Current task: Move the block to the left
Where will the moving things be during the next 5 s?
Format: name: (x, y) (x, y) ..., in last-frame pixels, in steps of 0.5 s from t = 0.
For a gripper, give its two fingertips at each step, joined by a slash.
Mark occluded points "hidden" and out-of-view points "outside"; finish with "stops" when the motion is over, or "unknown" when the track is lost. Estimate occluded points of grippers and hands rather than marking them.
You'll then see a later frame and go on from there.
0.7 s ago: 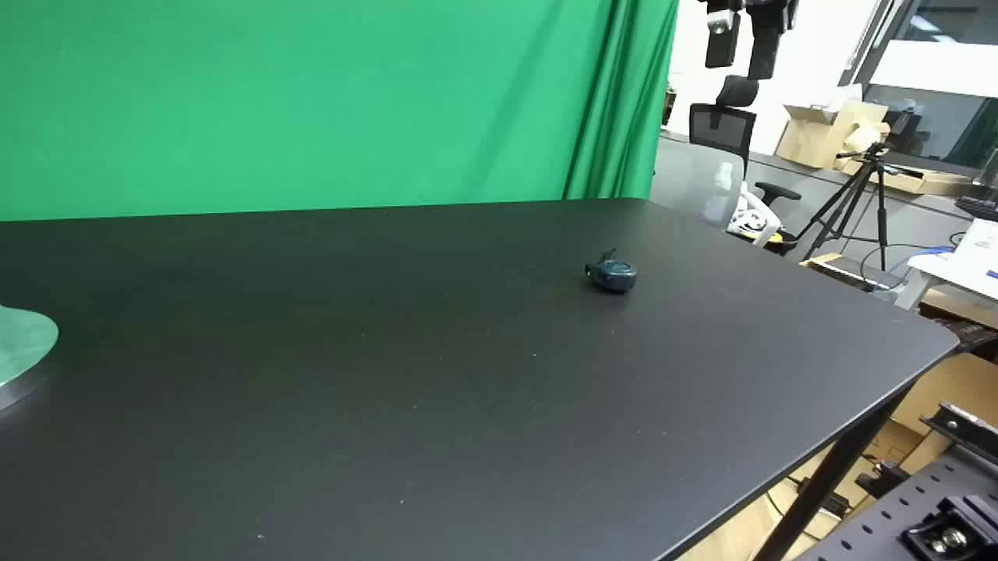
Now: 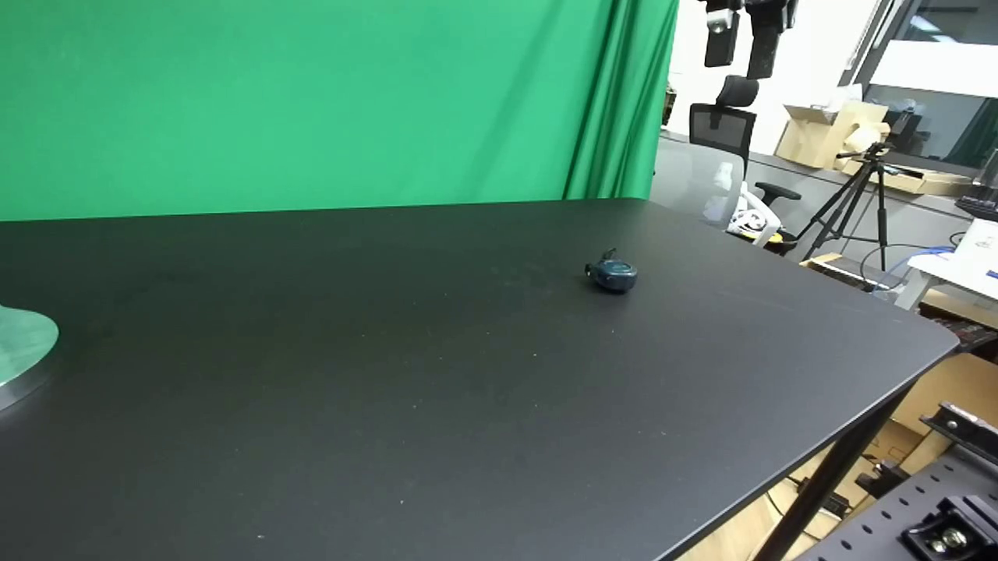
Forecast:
robot gripper: (717, 65)/(758, 78) (689, 92)/(729, 90) (660, 118)/(701, 101) (620, 151)/(664, 134) (601, 181)/(646, 168) (592, 209)/(638, 201) (583, 237)/(630, 234) (586, 252)/(632, 248) (589, 266)/(633, 261) (593, 270)/(629, 265) (581, 262)/(613, 255)

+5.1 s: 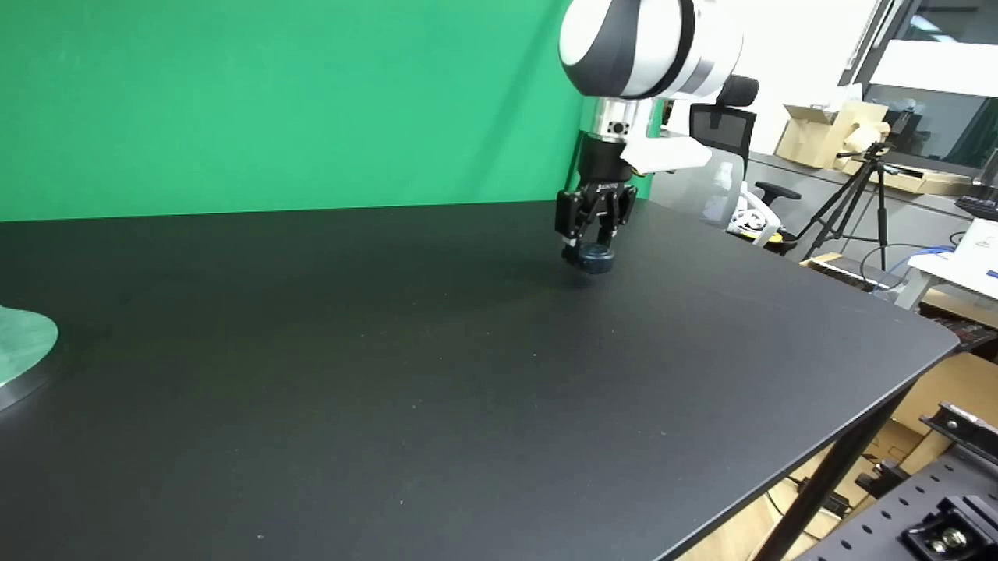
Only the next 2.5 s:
small dark blue block: (589, 256) (536, 252) (505, 268) (501, 273) (497, 278) (493, 282)
robot gripper: (569, 256)/(602, 248) (514, 251)/(548, 243) (482, 271)/(516, 257) (470, 265)/(508, 249) (458, 258)/(499, 240) (448, 252)/(491, 232)

